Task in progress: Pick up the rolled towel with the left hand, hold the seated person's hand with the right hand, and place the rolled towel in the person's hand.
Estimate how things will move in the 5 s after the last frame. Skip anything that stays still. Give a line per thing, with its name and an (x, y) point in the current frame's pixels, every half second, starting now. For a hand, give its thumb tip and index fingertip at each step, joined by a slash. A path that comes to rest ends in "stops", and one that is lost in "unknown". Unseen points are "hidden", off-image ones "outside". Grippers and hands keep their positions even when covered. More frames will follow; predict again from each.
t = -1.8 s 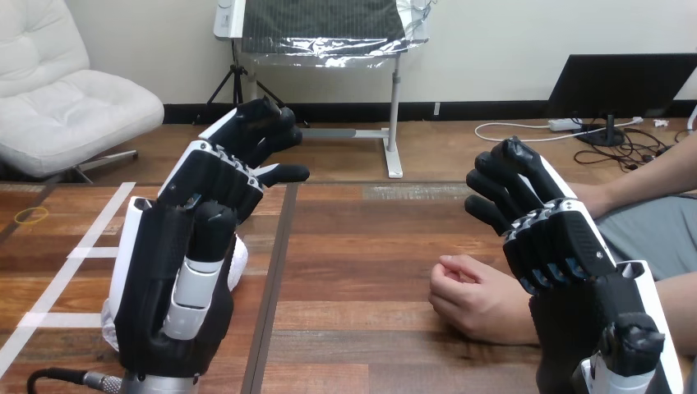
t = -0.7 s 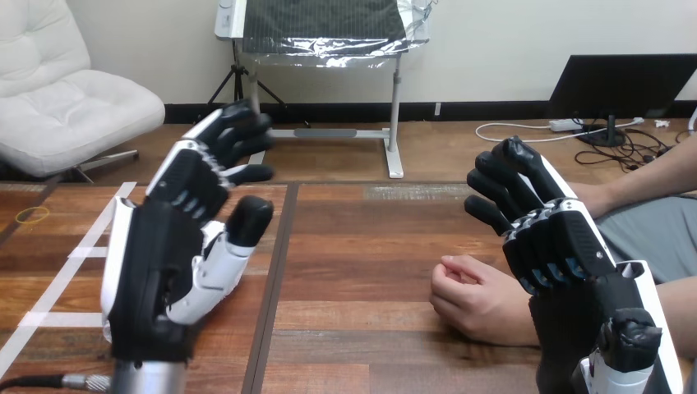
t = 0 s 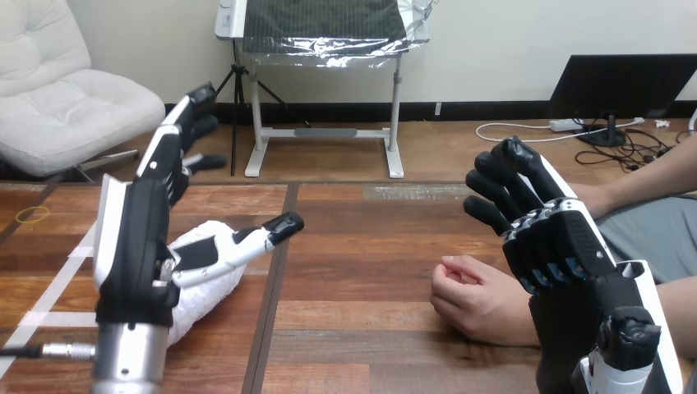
left robot hand: (300, 221)/(211, 88) (289, 231)/(207, 100) (278, 242)/(202, 111) (272, 259)/(209, 145) (264, 271)/(208, 169) (257, 275)/(200, 177) (252, 277)/(193, 183) (246, 278)/(185, 188) (242, 280)/(180, 195) (250, 280)/(184, 203) (261, 280)/(196, 216)
right robot hand: (631, 320)/(509, 144) (630, 320)/(507, 144) (629, 320)/(505, 144) (628, 320)/(505, 144) (634, 319)/(508, 144) (634, 321)/(508, 144) (639, 324)/(508, 144) (646, 328)/(508, 144) (650, 332)/(508, 144) (660, 333)/(510, 142) (665, 332)/(510, 140)

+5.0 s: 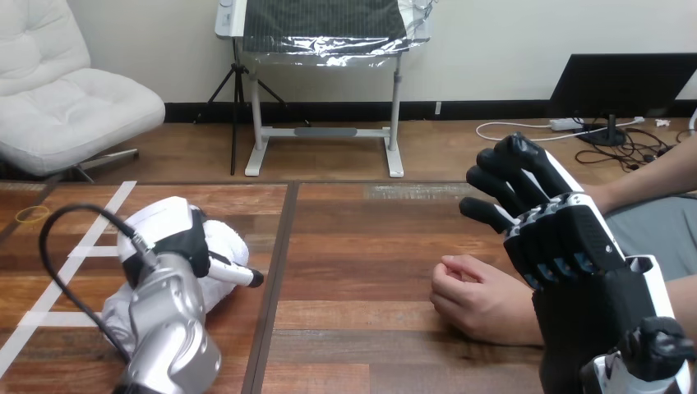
rolled white towel: (175, 286) (175, 286) (174, 288) (172, 289) (172, 291) (172, 293) (172, 293) (169, 293) (166, 295) (166, 300) (170, 303)
left robot hand: (261, 280)/(196, 216) (264, 268)/(196, 218) (255, 268)/(193, 221) (246, 268)/(190, 224) (244, 269)/(191, 226) (244, 269)/(193, 229) (245, 271)/(191, 231) (241, 269)/(191, 231) (235, 262)/(192, 227) (238, 259)/(209, 223) (245, 257)/(225, 223)
right robot hand: (665, 332)/(510, 140) (677, 334)/(514, 132) (683, 331)/(520, 128) (689, 327)/(525, 125) (693, 322)/(533, 122) (695, 322)/(537, 122) (695, 323)/(538, 122) (695, 325)/(535, 122) (695, 328)/(539, 120) (695, 331)/(543, 119) (695, 332)/(545, 119)

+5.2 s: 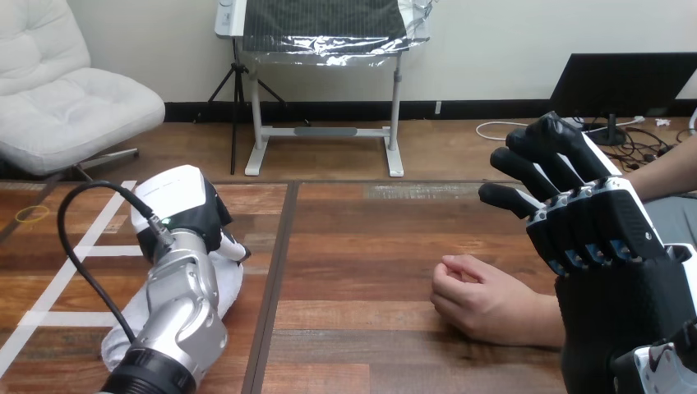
left robot hand: (247, 256)/(229, 224) (246, 250)/(228, 222) (246, 250)/(228, 223) (246, 249)/(228, 224) (248, 248)/(228, 222) (245, 250)/(220, 218) (250, 243)/(218, 206) (260, 230)/(220, 189) (270, 217)/(223, 172) (272, 214)/(222, 168) (273, 205)/(219, 153)

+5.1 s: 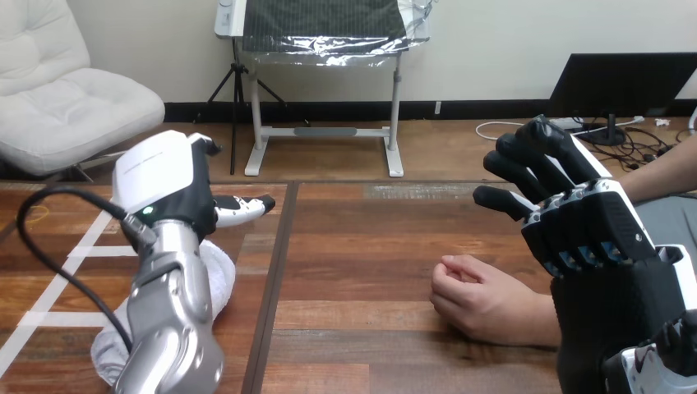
left robot hand: (273, 202)/(218, 149) (257, 211)/(197, 146) (248, 226)/(179, 160) (239, 241)/(161, 174) (230, 256)/(143, 188) (234, 269)/(151, 210) (239, 276)/(155, 226) (246, 287)/(163, 242) (244, 292)/(162, 250) (244, 292)/(162, 252) (242, 298)/(161, 255)
right robot hand: (685, 324)/(533, 123) (687, 327)/(527, 128) (690, 331)/(533, 125) (693, 335)/(539, 121) (695, 340)/(546, 118) (695, 342)/(546, 119) (695, 342)/(544, 120) stops

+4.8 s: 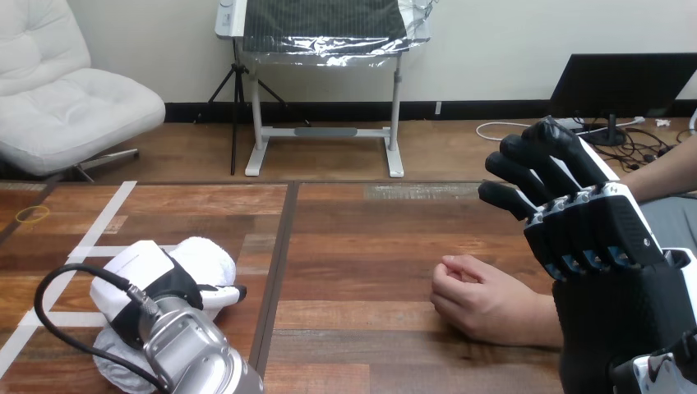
rolled white towel: (163, 310) (163, 310) (163, 310) (167, 311) (174, 311) (189, 308) (210, 300) (231, 276) (244, 237) (256, 197) (259, 178)
left robot hand: (245, 293)/(162, 254) (238, 306)/(159, 257) (230, 319)/(156, 260) (227, 320)/(156, 259) (232, 316)/(164, 257) (246, 313)/(183, 257) (262, 303)/(200, 250) (278, 277)/(211, 222) (292, 241)/(220, 177) (306, 204)/(229, 132) (312, 185)/(228, 114)
right robot hand: (695, 344)/(541, 123) (695, 346)/(541, 125) (695, 348)/(541, 126) (695, 349)/(538, 125) (695, 349)/(538, 125) (694, 344)/(542, 123) (681, 328)/(541, 125) (646, 306)/(528, 136) (599, 294)/(512, 151) (553, 283)/(497, 167) (529, 282)/(497, 162)

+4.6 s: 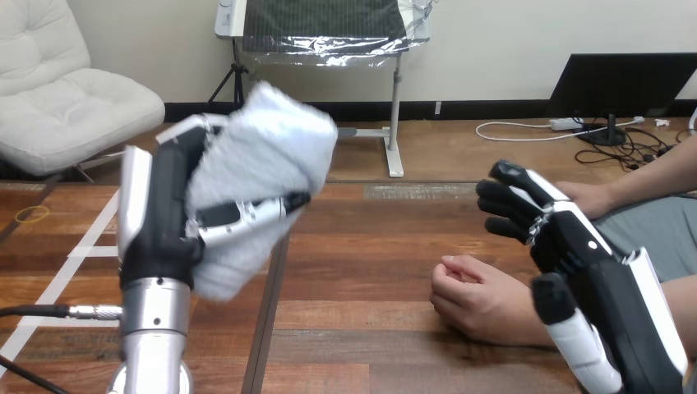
rolled white towel: (258, 189) (260, 176) (261, 162) (264, 167) (266, 171) (266, 164) (261, 155) (259, 155) stops
left robot hand: (309, 197)/(231, 123) (312, 182)/(227, 112) (315, 167)/(224, 102) (320, 171)/(226, 107) (320, 174)/(227, 111) (321, 170)/(223, 102) (318, 163)/(215, 94) (316, 162)/(212, 94) stops
right robot hand: (543, 281)/(493, 170) (525, 282)/(498, 160) (507, 283)/(504, 149) (512, 290)/(513, 155) (519, 304)/(522, 167) (538, 308)/(538, 180) (547, 321)/(542, 198) (548, 338)/(536, 221) (546, 356)/(528, 244) (542, 369)/(519, 262) (541, 368)/(517, 267)

